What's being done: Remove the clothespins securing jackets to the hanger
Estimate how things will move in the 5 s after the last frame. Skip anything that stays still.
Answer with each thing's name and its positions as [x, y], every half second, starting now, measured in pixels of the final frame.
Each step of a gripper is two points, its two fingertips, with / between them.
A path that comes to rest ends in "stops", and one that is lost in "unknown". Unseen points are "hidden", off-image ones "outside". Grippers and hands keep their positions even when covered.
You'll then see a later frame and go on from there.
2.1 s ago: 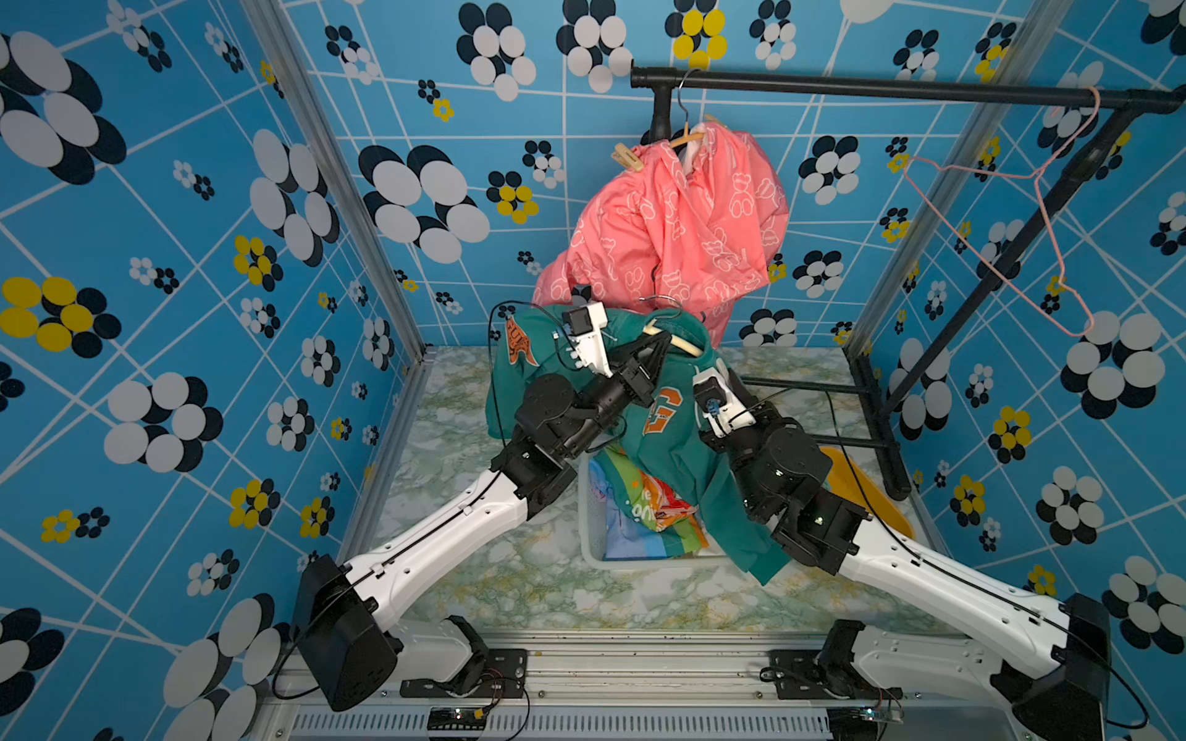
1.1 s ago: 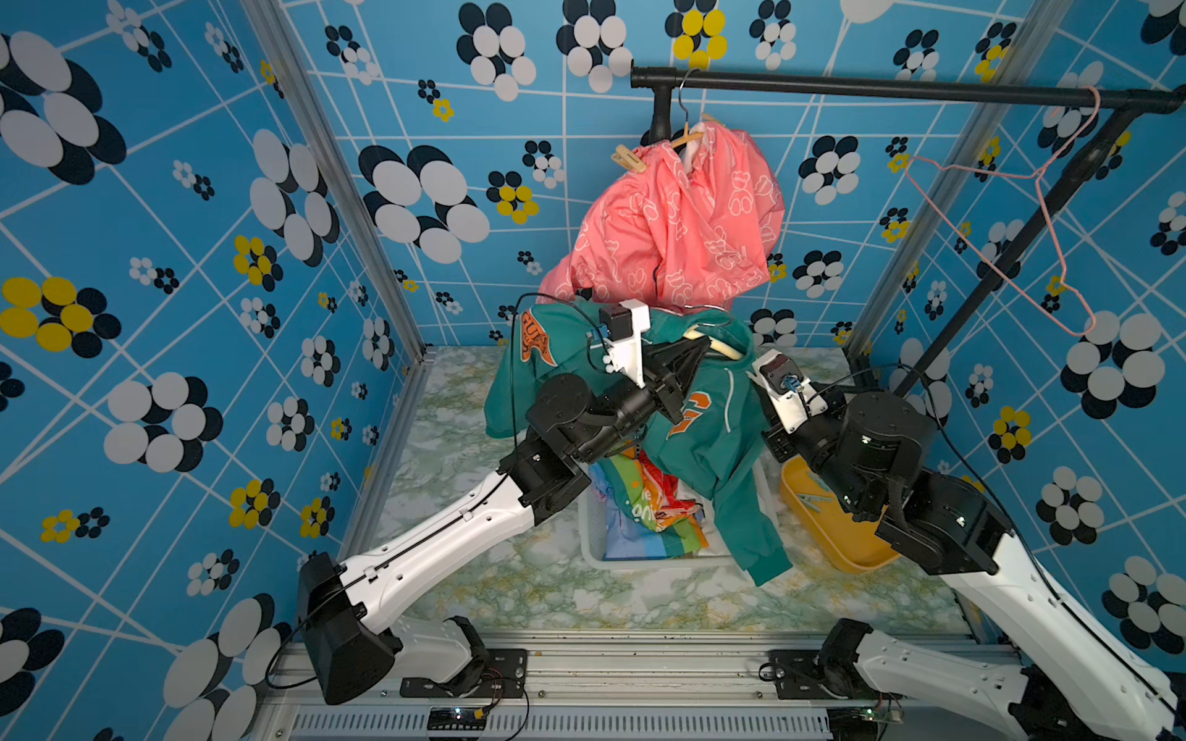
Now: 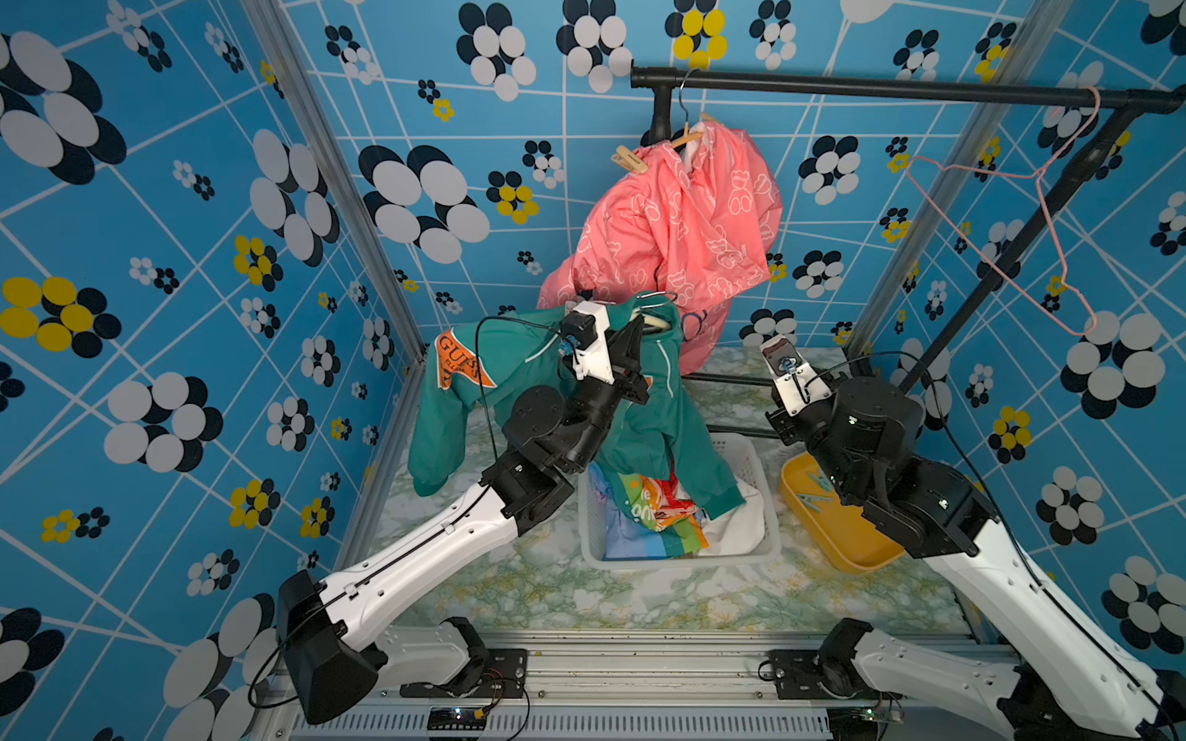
green jacket: [576, 389] [587, 389] [591, 390] [593, 393] [593, 393] [595, 393] [599, 391] [601, 391] [606, 395] [613, 401] [619, 408]
cream hanger: [636, 332] [643, 336] [649, 339] [652, 341] [652, 341] [655, 342] [663, 348] [672, 352] [676, 353] stops
robot's left gripper: [637, 316]/[641, 317] [647, 322]/[650, 323] [656, 326]/[660, 328] [657, 331]/[661, 333] [657, 331]/[661, 333] [660, 333]/[663, 335] [679, 339]/[682, 341] [691, 352]/[694, 354] [689, 352]/[692, 355] [599, 349]/[634, 379] [531, 342]/[554, 341]
robot's right gripper: [777, 369]/[791, 362] [843, 370]/[856, 369] [833, 446]/[843, 450] [831, 450]/[840, 455] [833, 443]/[850, 452] [834, 433]/[856, 444] [757, 372]/[782, 357] [702, 394]/[724, 370] [699, 393]/[704, 387] [713, 394]/[718, 388] [720, 393]/[726, 389]

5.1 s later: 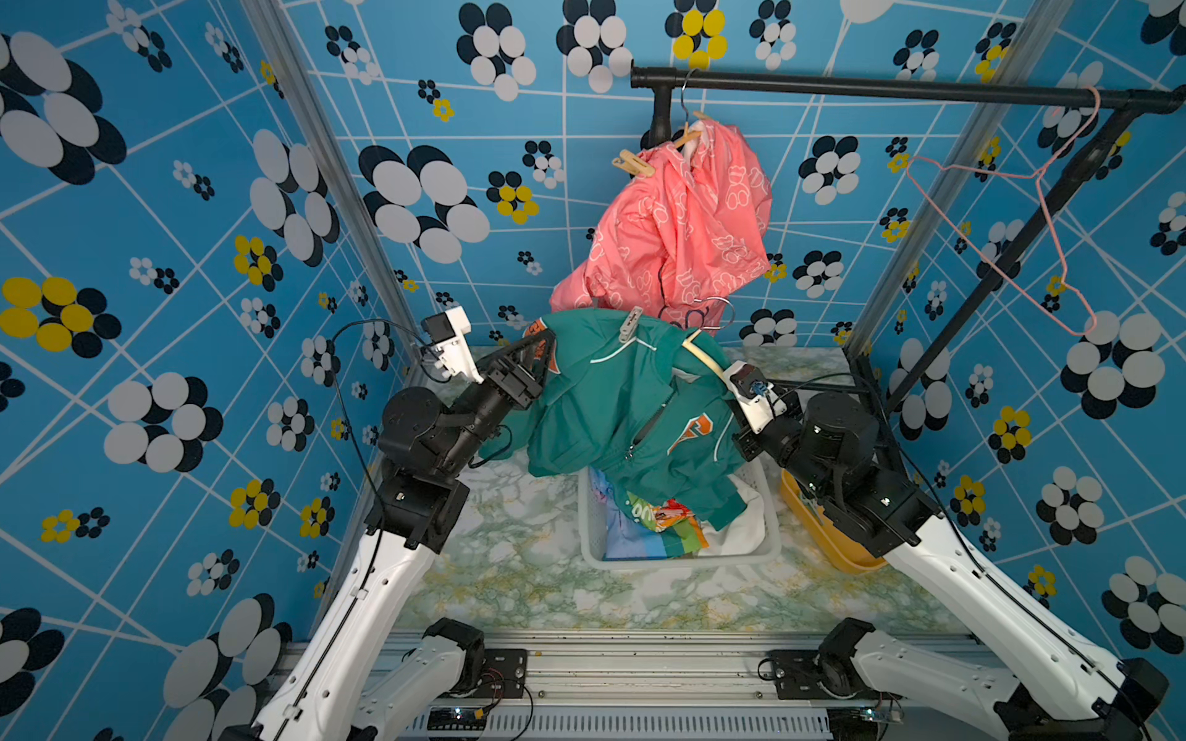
cream hanger: [682, 352] [657, 354] [652, 349] [649, 350] [650, 352] [651, 351] [662, 346] [670, 343] [657, 347] [641, 352] [639, 356]
pale grey clothespin: [630, 326] [607, 332] [602, 329] [601, 328] [604, 330] [604, 329] [610, 325] [614, 324] [602, 330] [586, 337] [586, 341]
robot's left gripper: [538, 337]/[553, 333] [589, 343]/[588, 331] [589, 354]/[592, 340] [594, 343]/[594, 333] [600, 340]/[600, 332] [602, 340]/[602, 334] [592, 353]/[594, 350] [571, 366]/[571, 366] [595, 359]/[600, 344] [577, 354]/[580, 343] [579, 348]/[580, 342]
robot's right gripper: [723, 391]/[728, 386] [707, 385]/[712, 381] [708, 379]/[713, 375] [704, 380]/[709, 376] [706, 382]/[711, 378] [705, 381]/[710, 377] [705, 382]/[709, 378] [723, 373]/[728, 370] [709, 372]/[713, 369] [698, 372]/[703, 369] [698, 375]/[702, 371]

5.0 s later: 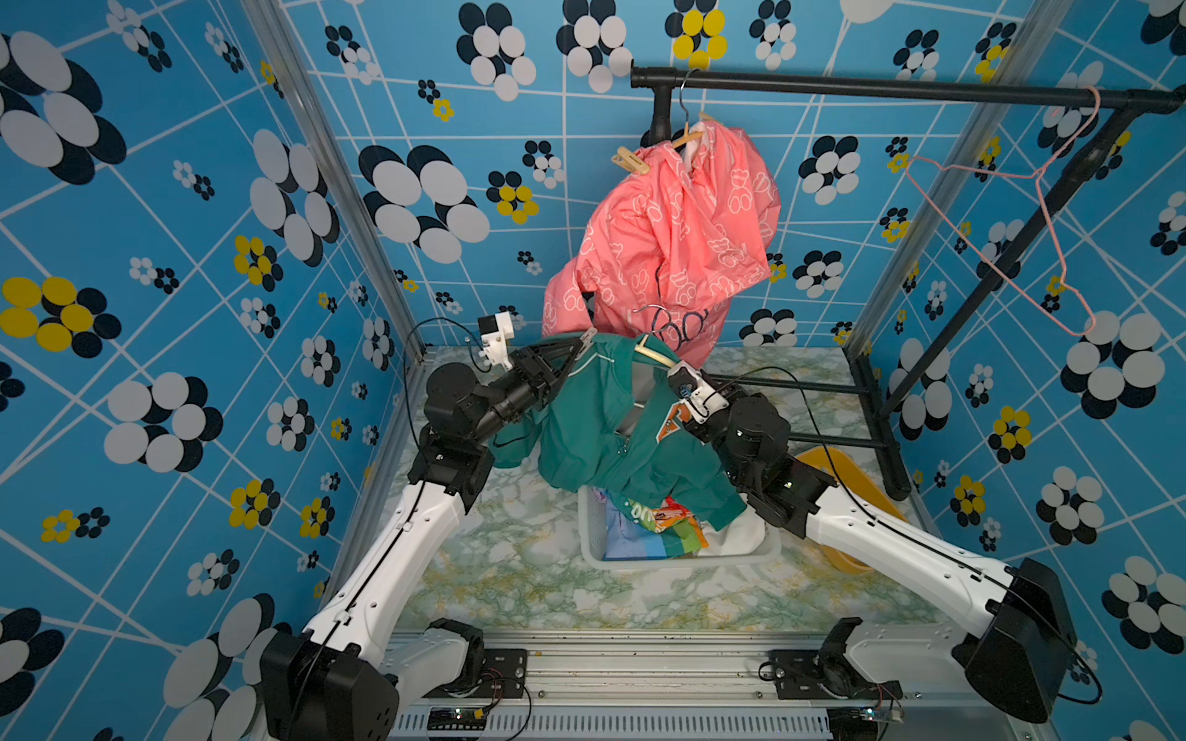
green jacket: [615, 424] [616, 419] [617, 419] [618, 419] [621, 421] [641, 431] [661, 441] [663, 466] [643, 484] stops
cream hanger: [639, 356] [641, 350] [641, 350] [642, 350] [649, 350] [690, 364] [732, 378] [732, 404] [697, 422] [704, 435] [704, 435]
pale grey clothespin: [586, 341] [590, 335] [593, 335] [591, 338] [582, 354] [574, 362] [566, 371] [565, 367] [583, 362] [639, 382] [676, 405]
robot's left gripper: [579, 348]/[580, 342] [580, 345]/[581, 340] [590, 344]/[591, 337] [590, 343]/[591, 339] [576, 364]/[579, 361] [573, 378]/[577, 377] [553, 377]/[558, 379] [560, 370]/[565, 371] [573, 364]/[578, 366] [636, 391]/[639, 392] [666, 408]/[666, 406]
robot's right gripper: [698, 375]/[702, 371] [701, 372]/[705, 369] [700, 373]/[705, 370] [700, 373]/[705, 370] [706, 372]/[711, 369] [722, 379]/[727, 375] [791, 407]/[797, 405] [783, 446]/[788, 444] [745, 458]/[753, 454] [747, 435]/[775, 416] [691, 446]/[707, 416]

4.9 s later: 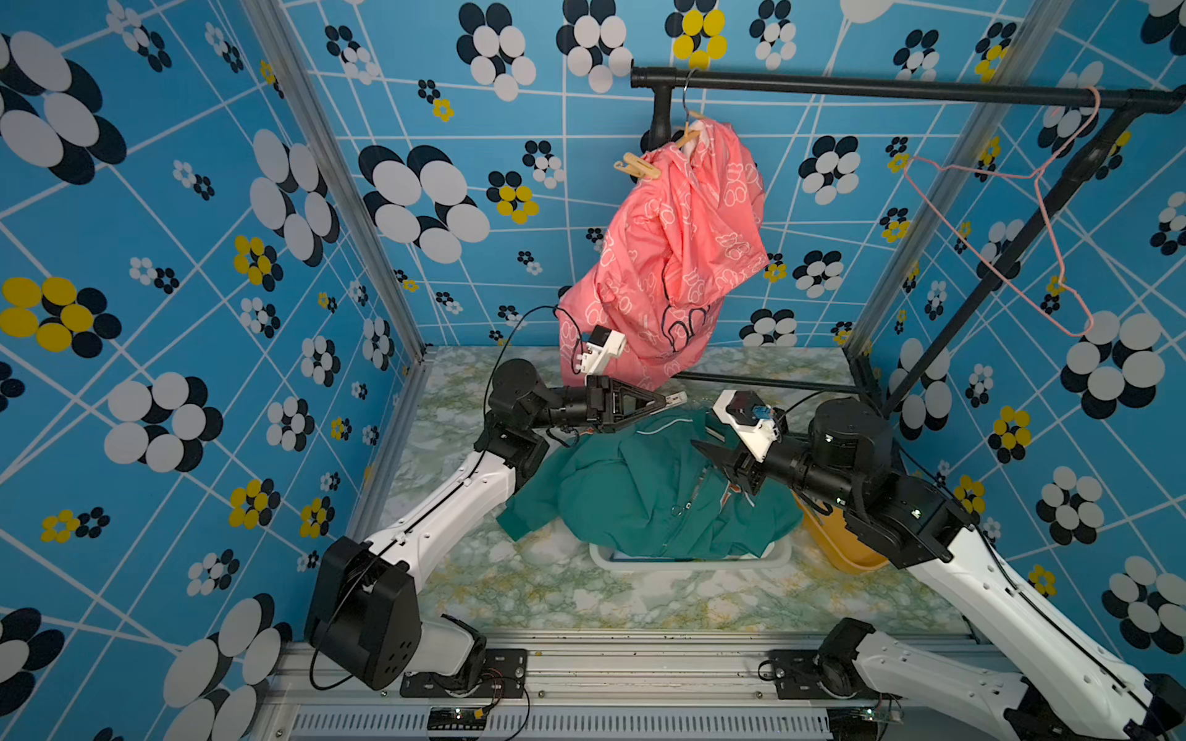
green jacket: [650, 487] [650, 487] [650, 487] [650, 487] [650, 487] [650, 487] [650, 487] [653, 486] [655, 484] [662, 474] [670, 468]
cream hanger: [704, 435] [704, 435] [704, 435] [704, 435] [704, 435] [704, 435] [704, 435] [703, 433] [701, 430] [700, 414] [703, 402]
pale grey clothespin: [673, 398] [688, 428] [689, 436] [711, 419] [746, 391] [805, 466] [812, 484] stops
robot's left gripper: [665, 405]/[665, 403] [680, 432]/[680, 429] [679, 438]/[680, 436] [674, 441]/[682, 433] [630, 406]/[662, 418] [661, 421]/[701, 446] [659, 413]/[699, 440] [659, 412]/[699, 439] [657, 408]/[698, 436] [654, 407]/[695, 435] [668, 397]/[710, 427]
robot's right gripper: [693, 442]/[710, 413] [686, 444]/[699, 413] [679, 443]/[684, 429] [681, 434]/[685, 426] [738, 399]/[745, 395] [826, 442]/[833, 443] [808, 468]/[834, 476] [748, 416]/[771, 414] [718, 445]/[737, 439] [722, 440]/[726, 439] [733, 422]/[737, 419]

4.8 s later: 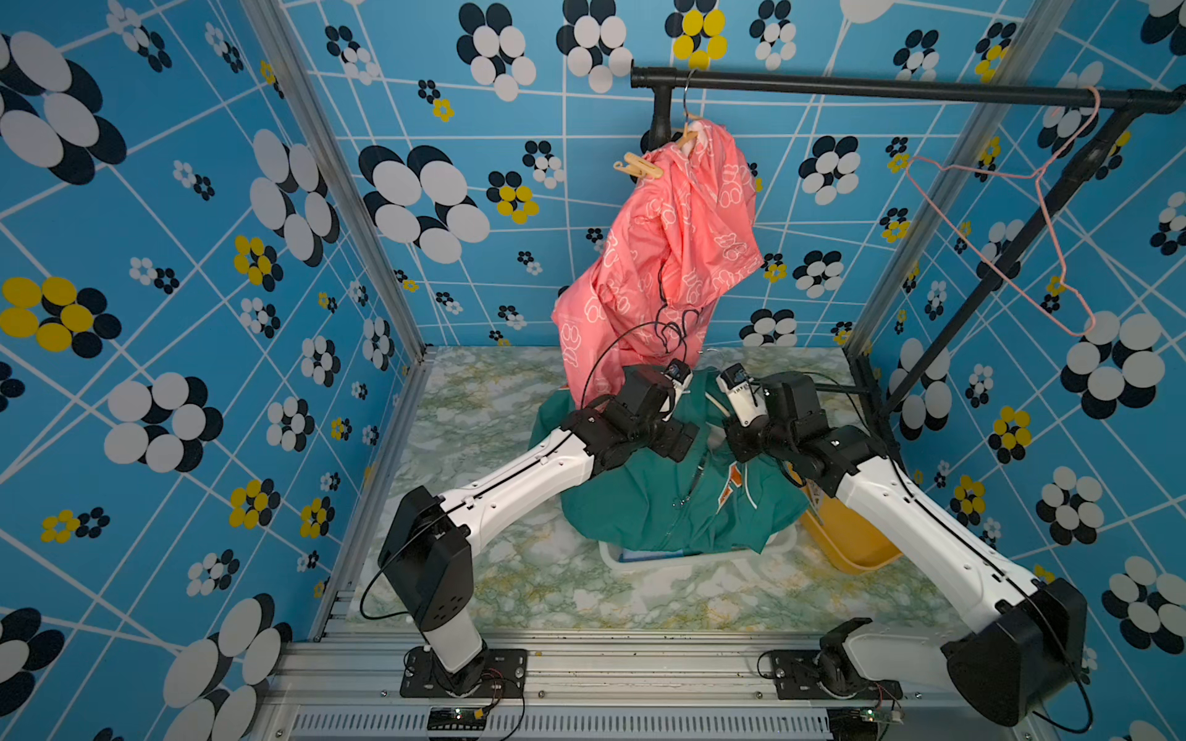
cream hanger: [700, 402] [708, 401] [712, 400] [706, 404] [703, 411] [701, 416] [702, 421] [701, 426] [695, 423] [664, 391] [649, 396]
robot's left gripper: [653, 405]/[695, 431] [670, 385]/[711, 419] [672, 374]/[698, 423] [660, 369]/[686, 422] [659, 349]/[682, 399] [672, 392]/[679, 411] [685, 402]/[690, 421] [692, 412]/[695, 430] [687, 423]/[687, 428] [656, 374]/[657, 378] [650, 382]/[651, 387]
robot's right gripper: [725, 422]/[729, 420] [734, 428]/[739, 425] [744, 429]/[748, 426] [735, 430]/[739, 426] [731, 444]/[735, 440] [734, 443]/[738, 439] [741, 445]/[744, 441] [744, 450]/[747, 445] [739, 436]/[765, 414] [742, 405]/[778, 394] [710, 402]/[751, 397]

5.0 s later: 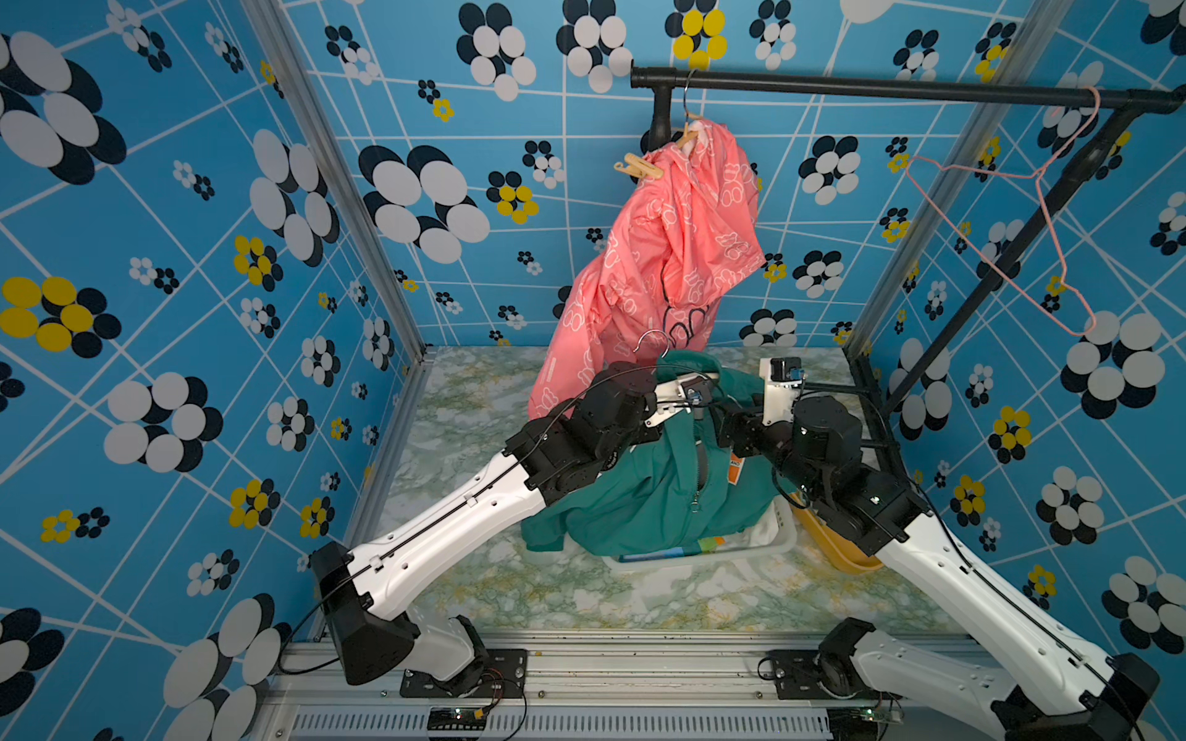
green jacket: [656, 467] [656, 469] [658, 472] [654, 474] [637, 472] [631, 477] stops
cream hanger: [649, 396] [647, 400] [649, 406] [635, 419] [601, 412] [595, 407] [603, 406] [601, 401] [585, 400] [595, 397] [616, 395]
robot's left gripper: [650, 382]/[651, 387] [649, 388]/[651, 392] [647, 393]/[648, 397] [633, 408]/[634, 413] [581, 389]/[583, 393] [592, 407]/[594, 412] [597, 395]/[600, 400] stops
robot's right gripper: [710, 402]/[751, 397] [727, 389]/[740, 390] [768, 390]/[773, 390] [766, 398]/[772, 397] [805, 418]/[811, 418] [765, 421]/[785, 421] [755, 432]/[780, 421] [754, 425]/[755, 425] [752, 425]/[753, 425] [700, 446]/[701, 445] [766, 435]/[791, 434]

